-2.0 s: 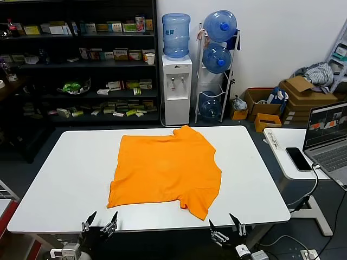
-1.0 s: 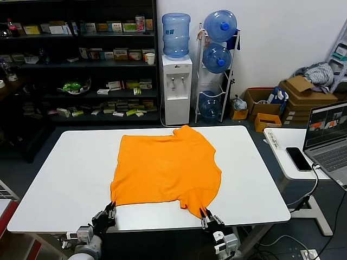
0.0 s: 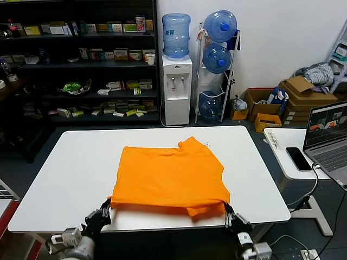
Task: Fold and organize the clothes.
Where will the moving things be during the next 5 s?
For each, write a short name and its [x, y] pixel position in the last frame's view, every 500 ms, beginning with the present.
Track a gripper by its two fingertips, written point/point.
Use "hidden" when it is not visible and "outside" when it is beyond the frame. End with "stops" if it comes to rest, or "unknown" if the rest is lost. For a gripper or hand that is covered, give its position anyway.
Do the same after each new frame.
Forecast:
orange T-shirt: [171, 178] [170, 171] [170, 171] [170, 171] [171, 172] [172, 179] [177, 194] [177, 199] stops
left gripper: [110, 198]/[111, 199] [114, 174]/[118, 174] [108, 190]/[123, 189] [108, 192]/[122, 191] [117, 192]/[120, 191] [111, 197]/[113, 197] [107, 216]/[110, 216] [100, 187]/[113, 185] [106, 170]/[123, 167] [115, 170]/[127, 168] [123, 171]/[125, 171]
right gripper: [224, 203]/[226, 202] [214, 171]/[219, 171] [213, 184]/[229, 183] [217, 193]/[228, 192] [222, 197]/[224, 197] [229, 200]/[232, 200] [241, 216]/[243, 216] [225, 175]/[238, 174] [191, 155]/[207, 154] [189, 157]/[201, 155] [191, 157]/[194, 157]

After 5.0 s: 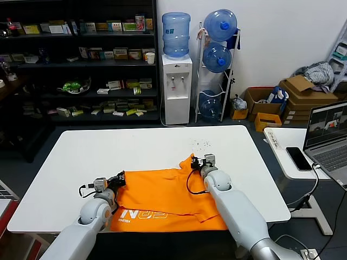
orange T-shirt: [177, 199] [173, 194] [171, 196] [174, 202] [176, 205] [177, 205] [164, 204] [144, 202] [123, 200] [119, 200] [125, 200]
left gripper: [123, 171]/[125, 171] [119, 165]/[121, 165] [119, 170]/[120, 170] [118, 185]/[121, 185] [112, 197]/[123, 197] [112, 205]/[124, 203] [109, 203]/[117, 202] [101, 197]/[107, 196] [93, 190]/[97, 190] [105, 187]/[110, 187] [131, 187]/[140, 186]
right gripper: [191, 157]/[194, 157] [195, 152]/[197, 151] [204, 162]/[206, 162] [218, 183]/[220, 182] [226, 192]/[236, 192] [231, 193]/[250, 193] [233, 191]/[254, 192] [232, 189]/[253, 191] stops

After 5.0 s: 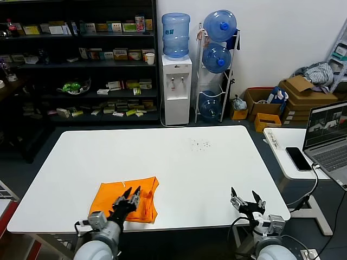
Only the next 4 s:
orange T-shirt: [125, 200] [125, 200] [125, 199] [125, 197] [125, 195] [89, 191] [83, 189] [122, 189] [146, 189]
left gripper: [131, 187]/[140, 186] [98, 193]/[114, 191] [87, 193]/[103, 191] [91, 190]/[102, 188] [95, 186]/[101, 185] [66, 179]/[70, 178] [70, 174]/[75, 173] [124, 174]/[133, 173] [157, 173]/[169, 172]
right gripper: [232, 187]/[252, 191] [230, 186]/[251, 190] [230, 186]/[250, 189] [230, 186]/[250, 189] [230, 186]/[250, 189] [230, 184]/[250, 188] [231, 182]/[251, 186] [233, 180]/[254, 182] [234, 179]/[255, 180]

